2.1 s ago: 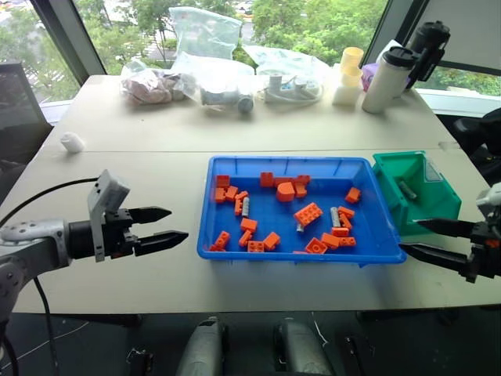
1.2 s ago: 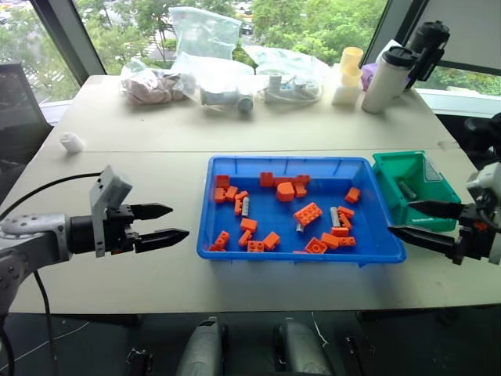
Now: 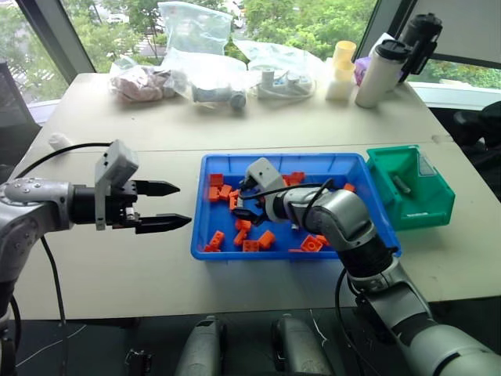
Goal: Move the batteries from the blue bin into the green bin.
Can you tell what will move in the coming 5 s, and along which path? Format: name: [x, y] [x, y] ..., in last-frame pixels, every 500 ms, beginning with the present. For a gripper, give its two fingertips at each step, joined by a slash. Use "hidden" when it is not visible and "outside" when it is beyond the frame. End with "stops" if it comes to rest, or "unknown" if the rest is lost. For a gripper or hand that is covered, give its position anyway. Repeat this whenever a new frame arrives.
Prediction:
grey battery: [240, 204] [238, 202] [249, 178] [323, 170] [410, 181] hidden hidden hidden hidden hidden hidden
large orange brick: hidden hidden [304, 212] [304, 212] [304, 212] [304, 212] [304, 212] [305, 209] [306, 206] [314, 175] [333, 171]
narrow orange brick: [233, 204] [225, 204] [219, 204] stops
small orange brick: [225, 192] [228, 187] [233, 184] stops
left gripper: [180, 190]/[192, 219] [184, 190]/[196, 218] [188, 184]/[201, 213] [209, 180]/[220, 209] [233, 179]/[243, 210] [235, 180]/[243, 212] [242, 184]/[247, 223] [231, 192]/[238, 230] [221, 199]/[228, 238] [219, 201]/[227, 238] [229, 191]/[239, 227]
right gripper: [240, 188]/[232, 211] [234, 195]/[234, 209] [248, 175]/[251, 183] [322, 168]/[323, 174] [408, 177]/[408, 184] [396, 173]/[396, 192] [326, 191]/[326, 223] [319, 193]/[320, 218] [311, 195]/[314, 213] [315, 166]/[317, 183] [341, 162]/[330, 177]

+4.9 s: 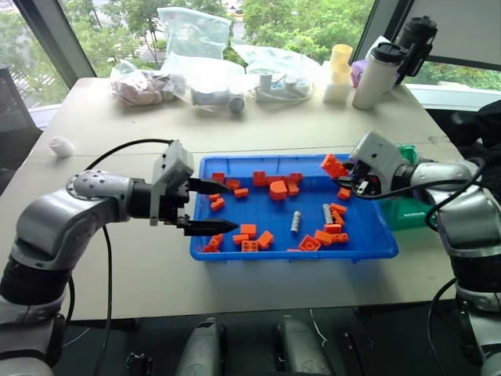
grey battery: [298, 222] [298, 222] [298, 222] [298, 222] [333, 191] [392, 163] [406, 189] hidden hidden hidden hidden
grey battery: [331, 215] [331, 215] hidden hidden hidden [331, 215] [331, 215] [331, 215] [331, 215] [347, 205] [387, 182]
large orange brick: [334, 168] [326, 184] stops
left gripper: [230, 190]/[240, 226] [225, 195]/[235, 230] [224, 193]/[234, 229] [228, 192]/[238, 227] [232, 178]/[244, 212] [242, 164]/[255, 197] [248, 173]/[258, 207] [245, 175]/[254, 209] [245, 177]/[255, 210] [251, 171]/[262, 205] [266, 161]/[276, 195]
right gripper: [339, 163]/[331, 178] [347, 160]/[326, 173] [311, 212]/[287, 223] [300, 217]/[279, 225] [334, 189]/[331, 194] [393, 159]/[388, 163] [400, 165]/[383, 173] [370, 169]/[340, 181] [338, 211]/[317, 223] [352, 205]/[337, 214] [389, 183]/[379, 190]

